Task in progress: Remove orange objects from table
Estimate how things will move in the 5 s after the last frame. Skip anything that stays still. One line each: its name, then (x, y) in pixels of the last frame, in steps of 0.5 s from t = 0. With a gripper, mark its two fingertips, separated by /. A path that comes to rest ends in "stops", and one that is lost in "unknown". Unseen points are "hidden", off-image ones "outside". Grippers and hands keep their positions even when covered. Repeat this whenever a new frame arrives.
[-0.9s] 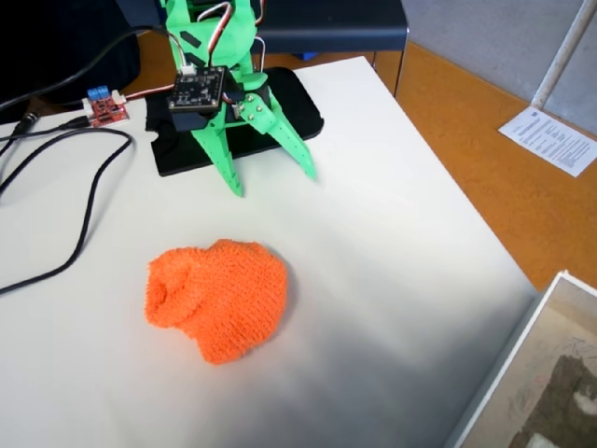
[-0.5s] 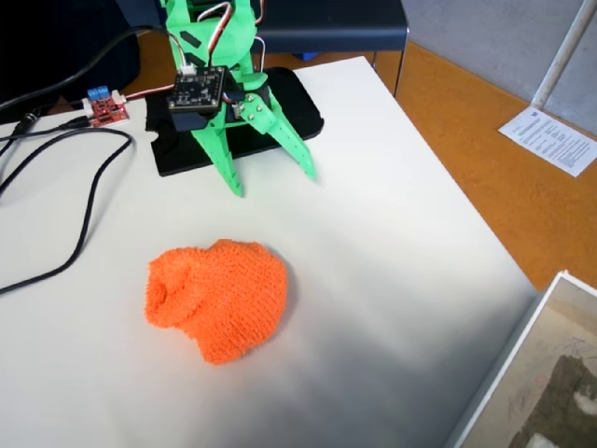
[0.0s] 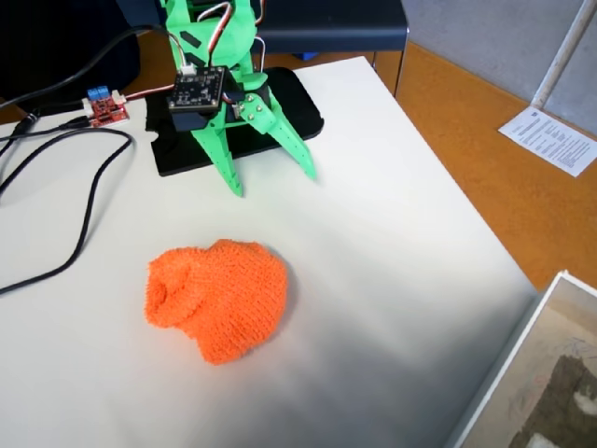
orange fuzzy sock: (219, 297) (219, 297) (219, 297) (219, 297) (219, 297) (219, 297) (218, 296) (212, 294) (191, 300) (151, 315) hidden
green gripper: (241, 196)/(314, 179) (241, 196)/(314, 179) (241, 196)/(314, 179) (241, 196)/(314, 179) (239, 196)/(313, 178) (212, 188)/(306, 166) (173, 207)/(299, 180) (164, 259)/(293, 240) (148, 280)/(250, 273) (145, 283)/(173, 285) outside

